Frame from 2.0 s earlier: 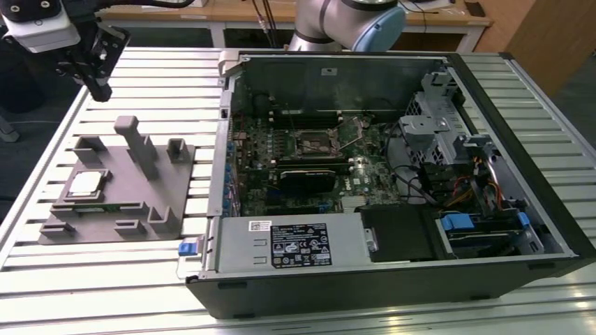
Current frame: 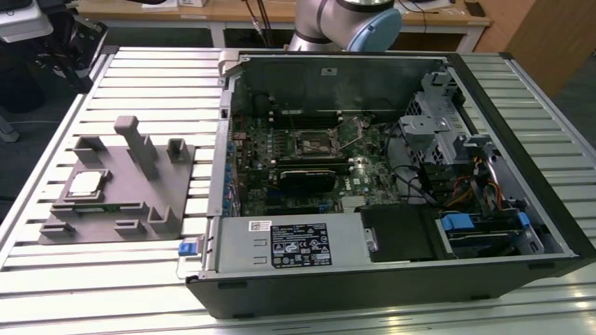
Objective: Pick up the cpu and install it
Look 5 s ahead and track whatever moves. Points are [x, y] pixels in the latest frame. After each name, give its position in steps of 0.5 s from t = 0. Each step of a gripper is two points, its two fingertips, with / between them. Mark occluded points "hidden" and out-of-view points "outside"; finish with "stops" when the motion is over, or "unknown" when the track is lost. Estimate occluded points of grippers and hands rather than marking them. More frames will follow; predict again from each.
gripper: [90, 94]/[89, 94] [87, 92]/[87, 92] [85, 90]/[85, 90] [81, 90]/[81, 90] [75, 92]/[75, 92] [69, 97]/[69, 97] [60, 102]/[60, 102] [53, 103]/[52, 103] [44, 103]/[44, 103] [39, 104]/[38, 104] [38, 106]/[38, 106]

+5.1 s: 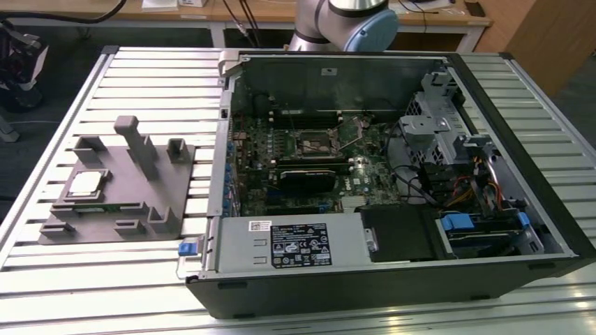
gripper: [39, 107]/[38, 107] [40, 109]/[39, 109] [41, 113]/[41, 113] [45, 122]/[40, 122] [54, 128]/[34, 127] [62, 132]/[31, 131] [67, 136]/[30, 135] [69, 138]/[30, 137] stops

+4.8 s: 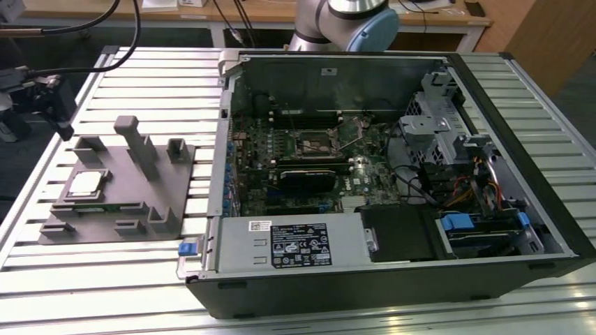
gripper: [71, 140]/[32, 139] [73, 142]/[34, 141] [74, 145]/[36, 143] [77, 148]/[39, 147] [80, 151]/[43, 150] [82, 156]/[46, 155] [85, 159]/[48, 158] [87, 163]/[51, 162] [89, 167]/[54, 166] [92, 170]/[57, 170] [94, 173]/[59, 173]

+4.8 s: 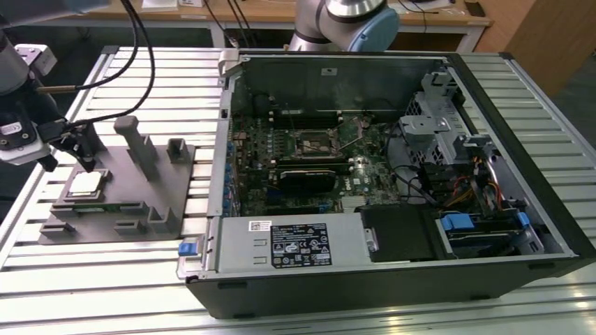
gripper: [93, 172]/[58, 171] [95, 175]/[61, 174] [97, 177]/[63, 177] [98, 178]/[64, 178] [99, 180]/[66, 180] [103, 182]/[65, 182] [104, 184]/[67, 184] [105, 185]/[69, 185] [106, 186]/[69, 187] stops

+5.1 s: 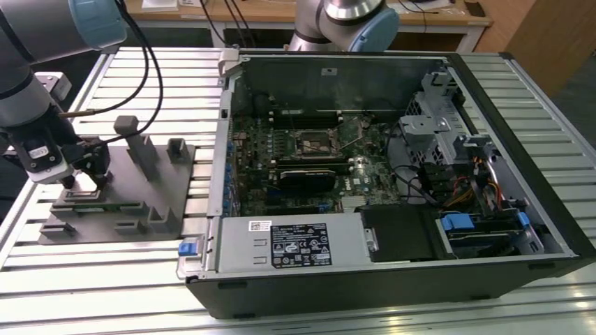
silver square CPU: [86, 183] [85, 183] [83, 180] [80, 177] [78, 175] [77, 173] [75, 172] [74, 170] [72, 168] [70, 167] [68, 165]
gripper: [103, 187]/[75, 188] [102, 187]/[76, 188] [100, 185]/[74, 186] [97, 181]/[70, 182] [95, 179]/[68, 179] [94, 177]/[67, 178] [93, 176]/[66, 177] [92, 175]/[65, 175] [91, 173]/[63, 173] [89, 171]/[61, 171] [87, 168]/[59, 169]

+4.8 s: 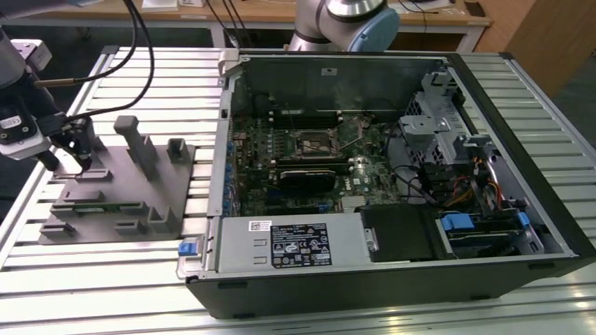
silver square CPU: [69, 166] [67, 164] [66, 162] [64, 160] [63, 158] [61, 156] [59, 154] [57, 151] [55, 149] [52, 146] [50, 144]
gripper: [88, 169]/[60, 170] [86, 166]/[58, 167] [85, 164]/[56, 165] [84, 162]/[55, 163] [83, 160]/[54, 161] [82, 159]/[52, 159] [80, 157]/[51, 157] [79, 154]/[49, 155] [77, 152]/[47, 153] [75, 150]/[45, 150] [73, 147]/[43, 148]

